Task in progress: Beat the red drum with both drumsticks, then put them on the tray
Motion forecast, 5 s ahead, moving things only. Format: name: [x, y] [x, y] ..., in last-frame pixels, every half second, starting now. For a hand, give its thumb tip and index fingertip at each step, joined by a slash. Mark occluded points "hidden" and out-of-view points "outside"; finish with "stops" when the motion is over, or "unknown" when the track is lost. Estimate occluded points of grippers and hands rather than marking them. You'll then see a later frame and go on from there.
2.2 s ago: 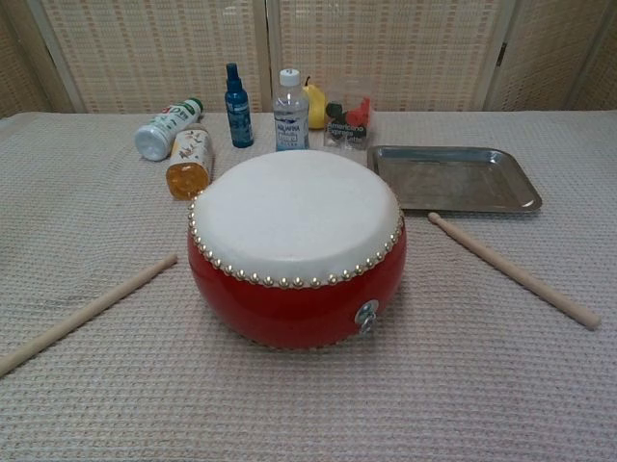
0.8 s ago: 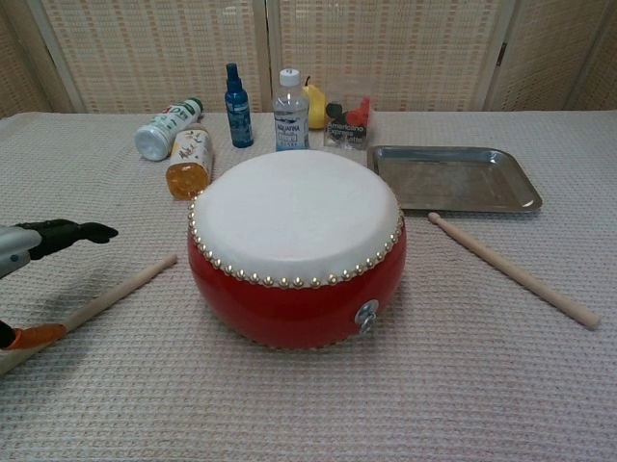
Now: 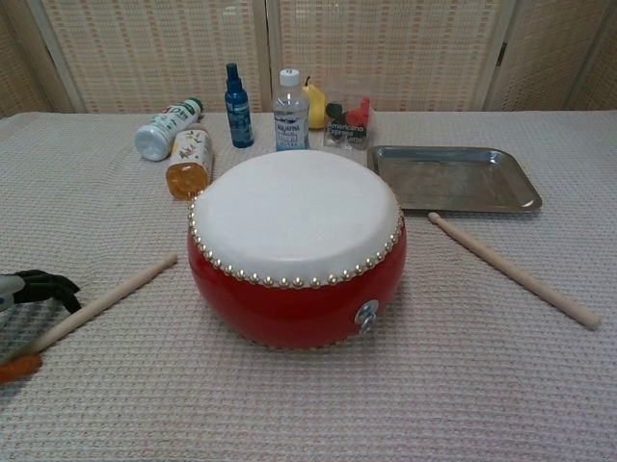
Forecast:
wooden drumstick: [84, 315] [83, 313] [74, 328] [72, 333] [72, 333] [60, 338] [33, 344] [27, 335] stops
left robot hand: [40, 362]/[77, 310] [30, 347]/[61, 316] [8, 359]/[33, 340] [11, 352]/[46, 322] [14, 361]/[62, 311] [8, 371]/[46, 323] [0, 352]/[13, 323] [12, 351]/[35, 310] [39, 353]/[59, 328] [48, 349]/[57, 332] [47, 348]/[57, 329]

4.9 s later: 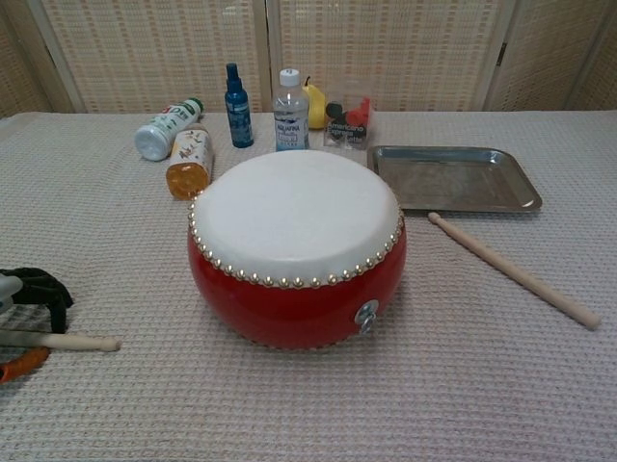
wooden drumstick: [26, 338] [21, 314] [4, 241] [11, 249] hidden hidden hidden hidden [1, 304] [0, 319] [0, 328]
left robot hand: [47, 351]/[59, 333] [44, 323]/[45, 306] [7, 230]/[10, 218] [1, 200]/[14, 192] [10, 193]/[39, 179] [1, 204]/[19, 192] outside outside [4, 211]/[7, 199] [8, 214]/[7, 199] [3, 242]/[3, 233]

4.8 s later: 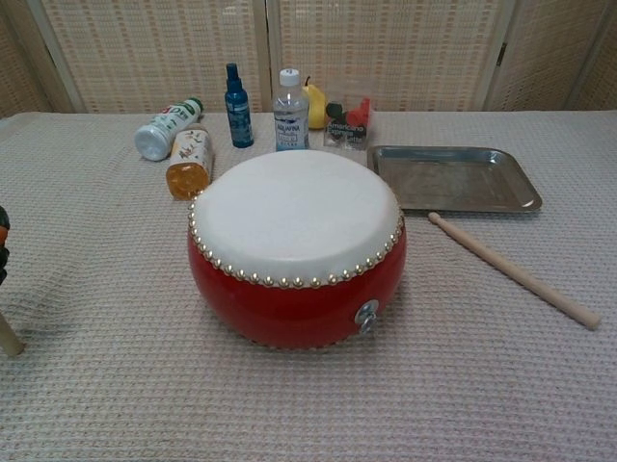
wooden drumstick: [0, 323] [0, 334] [0, 341] [2, 348] hidden hidden [0, 176] [2, 175] [3, 152] [4, 159] [5, 166]
left robot hand: [6, 232]/[6, 219] [0, 253]/[1, 248] [3, 256]/[6, 261] [17, 267]/[14, 279] [40, 282]/[23, 281] [44, 283]/[20, 277] [20, 266]/[3, 266] outside outside outside outside
right robot hand: outside outside outside outside outside outside outside outside [577, 267]/[549, 210] [527, 264]/[504, 228] [493, 271]/[475, 242]

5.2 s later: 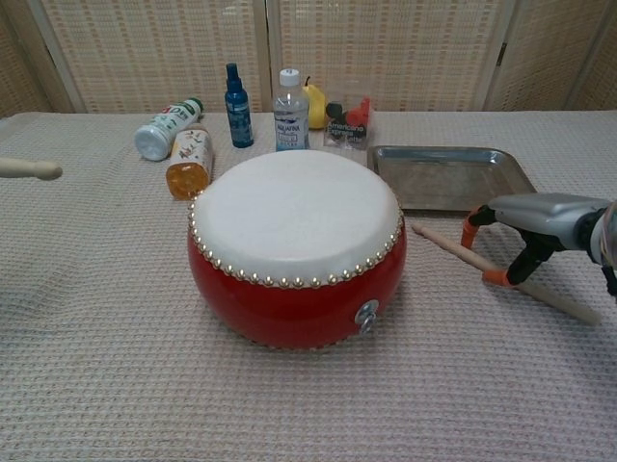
wooden drumstick: [5, 167] [5, 173] [4, 179] [3, 182] [3, 185] [4, 186] [3, 191] [2, 188] [2, 181] [2, 179] [3, 186]
wooden drumstick: [505, 274] [508, 289] [510, 287] [516, 282] [517, 280] [523, 272] [521, 270] [511, 256] [525, 214] [549, 180] [552, 193]
right robot hand: [483, 275]/[466, 246] [506, 291]/[485, 265] [547, 297]/[522, 267] [568, 288]/[545, 256] [566, 294]/[541, 262] [549, 276]/[530, 248] [476, 269]/[466, 250] [467, 257]/[464, 242] [507, 197]/[501, 184] [555, 142]/[541, 135] [562, 163]/[539, 150]

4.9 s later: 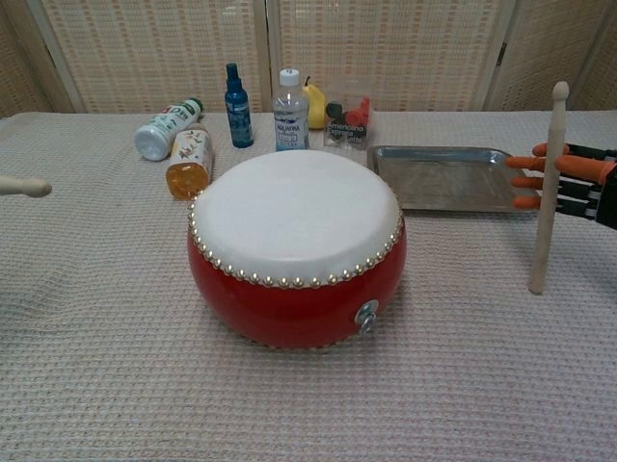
wooden drumstick: [3, 186] [2, 187] [2, 188] [3, 190] [3, 192] [2, 196] [2, 198] [3, 190] [19, 150] [107, 153] [154, 155]
wooden drumstick: [549, 193] [568, 191] [592, 204] [603, 213] [604, 219] [606, 228] [587, 210] [559, 192] [507, 148] [422, 105] [400, 144]
left robot hand: outside outside outside outside outside outside outside outside [33, 151]/[14, 146] [109, 163]/[89, 157] [150, 164]/[131, 160]
right robot hand: [557, 163]/[535, 150] [583, 163]/[555, 147] [580, 184]/[564, 174] [567, 211]/[562, 203] [547, 236]/[567, 231] [525, 250]/[579, 247] [515, 248]/[581, 251] [515, 233]/[580, 234] [504, 182]/[558, 166] [440, 136]/[479, 109] [426, 166]/[454, 142]

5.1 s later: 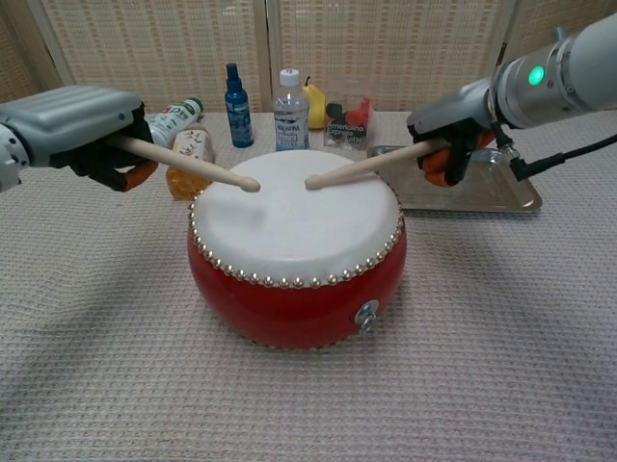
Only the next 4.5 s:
wooden drumstick: [161, 155] [174, 167] [168, 148] [171, 142] [170, 150] [164, 147] [168, 161] [170, 165] [147, 132] [99, 89]
wooden drumstick: [399, 156] [385, 109] [386, 139] [391, 125] [385, 131] [383, 119] [376, 107] [380, 93] [393, 117] [428, 114]
left robot hand: [155, 164]/[137, 160] [160, 170]/[142, 166] [159, 155]/[141, 152] [161, 150]/[142, 147] [161, 158]/[142, 154] [157, 157]/[138, 153] [161, 169]/[142, 165] [163, 174]/[144, 169] [143, 143]/[122, 140] [102, 105]/[80, 102]
right robot hand: [426, 175]/[452, 152] [409, 131]/[438, 103] [412, 154]/[438, 129] [417, 141]/[445, 113] [411, 146]/[439, 119] [407, 136]/[437, 109] [400, 126]/[432, 97] [405, 112]/[438, 83] [417, 136]/[447, 109] [446, 136]/[479, 111]

